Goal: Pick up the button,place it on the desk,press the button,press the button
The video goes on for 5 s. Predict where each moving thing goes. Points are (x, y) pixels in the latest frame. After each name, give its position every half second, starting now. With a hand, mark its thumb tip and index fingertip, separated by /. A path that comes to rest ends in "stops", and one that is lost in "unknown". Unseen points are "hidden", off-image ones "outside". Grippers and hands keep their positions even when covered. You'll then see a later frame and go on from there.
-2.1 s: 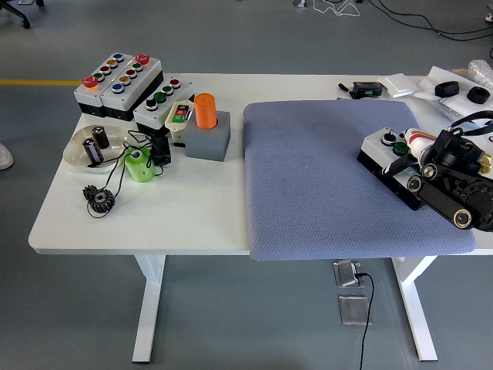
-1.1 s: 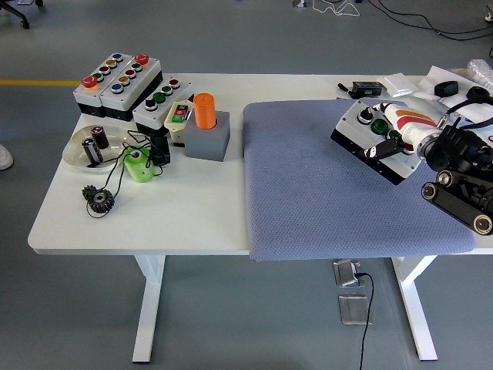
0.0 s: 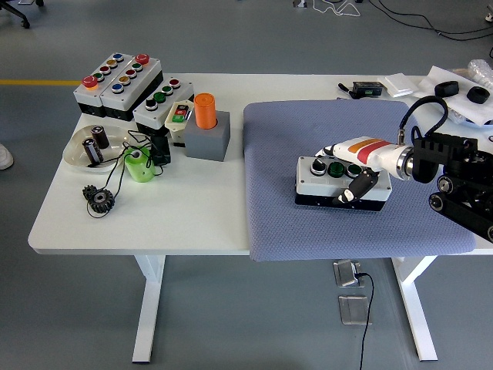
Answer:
white and black four-button control box: (343, 183) (341, 187) (343, 192) (348, 191) stops
five-fingered robot hand: (332, 201)/(315, 156) (332, 207)/(312, 162) (334, 212)/(312, 168) (338, 210)/(317, 166) (341, 213)/(318, 168) (342, 206)/(318, 162) (355, 190)/(337, 153) (380, 170)/(374, 144) (391, 182)/(386, 166) (384, 186)/(380, 172) (382, 190)/(379, 174)

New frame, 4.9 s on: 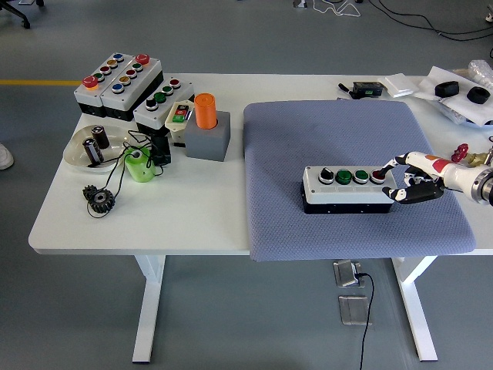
five-fingered robot hand: (383, 190)/(379, 173) (380, 193)/(377, 174) (367, 183)/(362, 165) (364, 190)/(358, 173) (361, 192)/(357, 174) (361, 186)/(357, 164) (357, 172)/(357, 122) (361, 173)/(359, 113) (363, 183)/(361, 124) (365, 192)/(362, 134) (366, 198)/(363, 141)

